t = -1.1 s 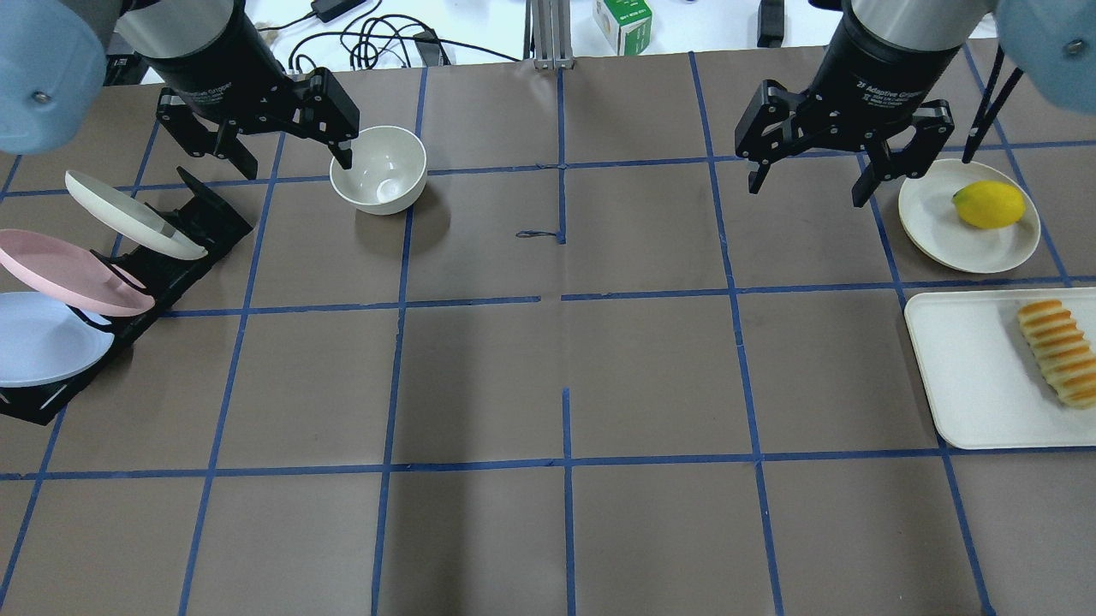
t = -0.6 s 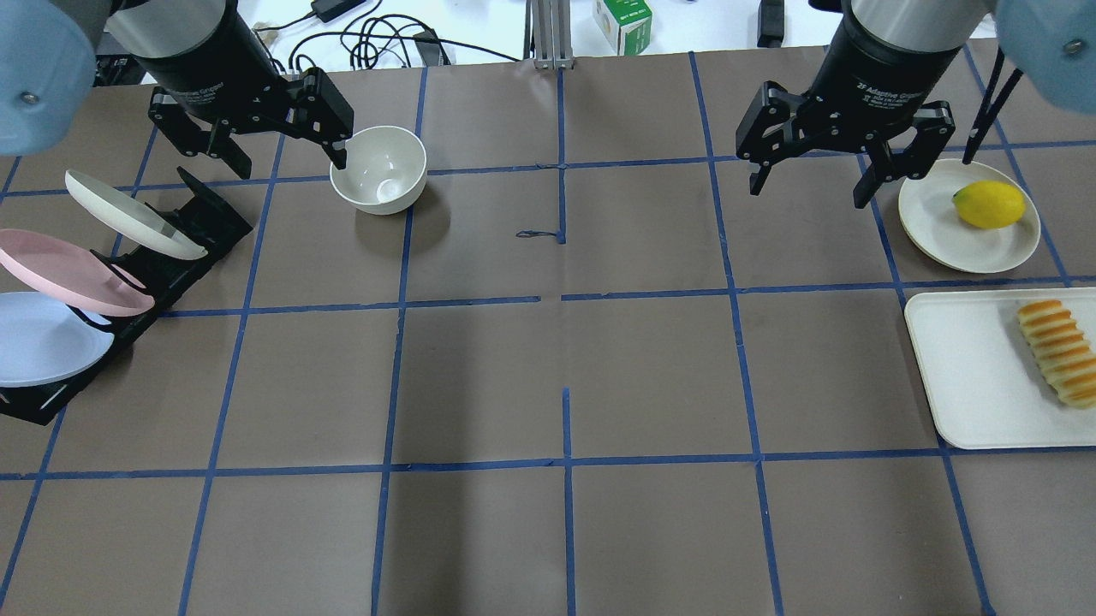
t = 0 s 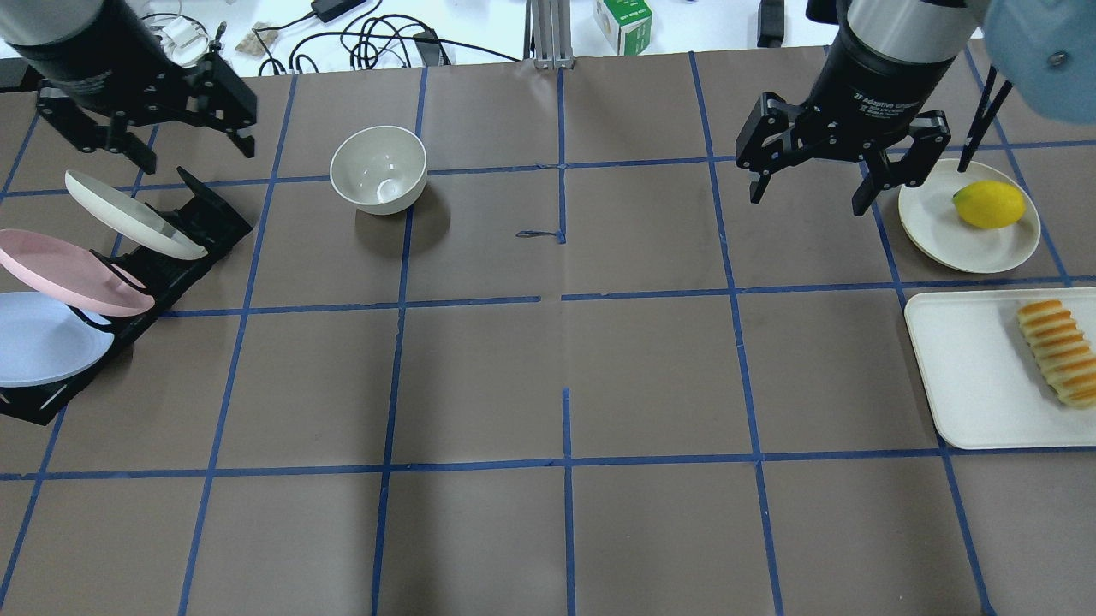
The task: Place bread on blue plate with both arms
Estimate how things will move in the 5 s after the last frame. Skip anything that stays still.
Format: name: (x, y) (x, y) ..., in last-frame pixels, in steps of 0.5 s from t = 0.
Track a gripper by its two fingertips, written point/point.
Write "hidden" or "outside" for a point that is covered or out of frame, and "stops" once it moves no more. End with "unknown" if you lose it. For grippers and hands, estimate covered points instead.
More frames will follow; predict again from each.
blue plate: (24, 339) (24, 339) (24, 339) (24, 339) (24, 339) (20, 336) (7, 332) (38, 318) (112, 293) (187, 268) (322, 265)
ridged golden bread: (1060, 352) (1060, 352) (1060, 352) (1060, 352) (1060, 352) (1060, 352) (1061, 352) (1063, 334) (1064, 297) (1066, 260) (1032, 232)
robot's left gripper: (156, 167)/(247, 151) outside/(69, 173) outside outside outside outside outside outside outside (31, 307)/(31, 307) (272, 220)/(272, 220)
robot's right gripper: (757, 199)/(850, 211) (817, 223)/(907, 239) (925, 227)/(1011, 234) (1020, 243)/outside (1053, 294)/outside (1041, 331)/outside (1028, 345)/(1091, 348) (1040, 353)/(1071, 354) (1067, 322)/(1086, 322) (1052, 259)/(1066, 259) (1011, 222)/(1023, 221)

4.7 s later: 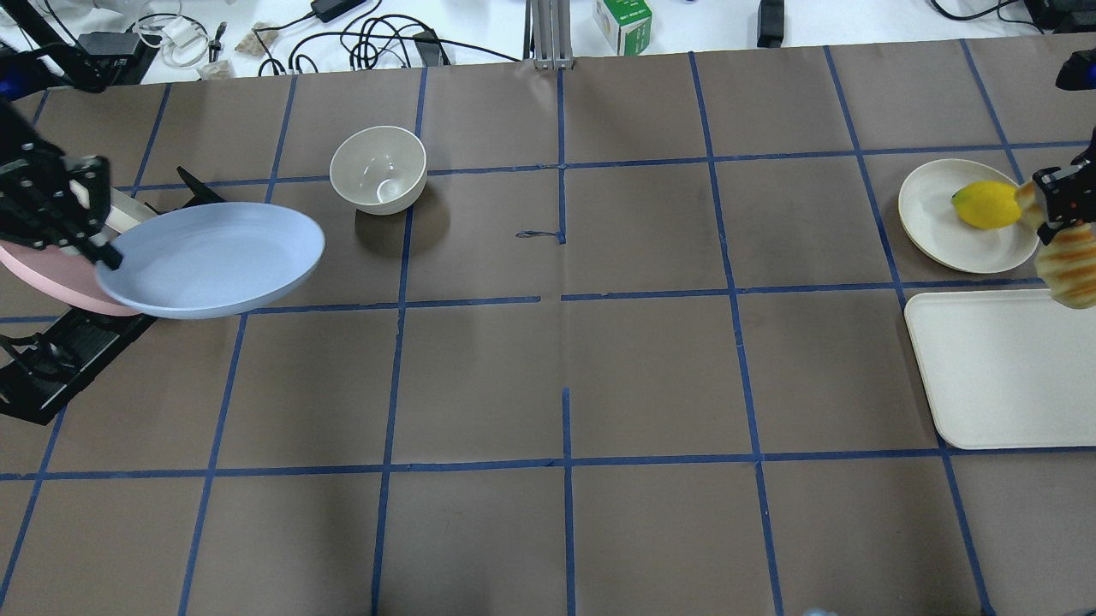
blue plate: (211, 260) (374, 268) (535, 276) (548, 295) (557, 308) stops
ridged golden bread: (1067, 248) (1016, 224) (963, 200) (855, 202) (746, 211) (639, 235) (571, 279) (548, 314) (540, 322) (537, 315) (533, 308)
robot's left gripper: (113, 269)/(113, 269) (345, 217)/(345, 217) (466, 271)/(466, 271) (492, 302)/(492, 302) (476, 285)/(499, 285) (399, 217)/(464, 219) (315, 199)/(397, 202) (292, 200)/(378, 203) (289, 200)/(375, 203) stops
robot's right gripper: (1044, 242)/(1056, 241) (994, 213)/(1006, 212) (941, 192)/(954, 191) (840, 190)/(851, 190) (733, 198)/(744, 199) (632, 215)/(643, 217) (562, 259)/(572, 261) (547, 301)/(556, 303) (534, 305)/(549, 308) (520, 281)/(572, 292) (576, 222)/(640, 239)

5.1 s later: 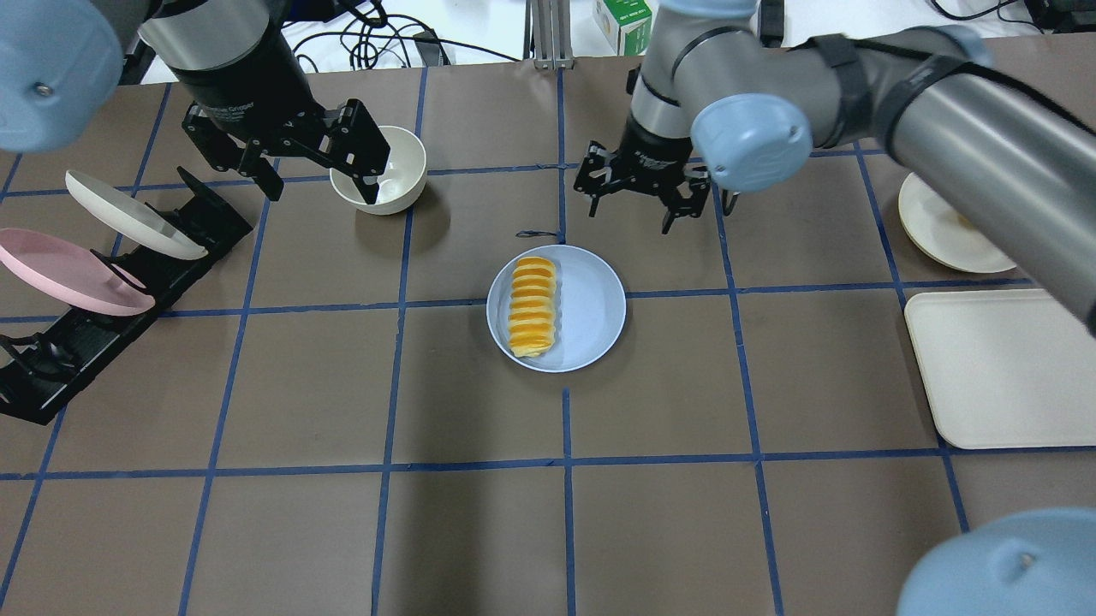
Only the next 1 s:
robot's right gripper: (598, 213)/(663, 229) (737, 187)/(819, 200) (803, 194)/(903, 203)

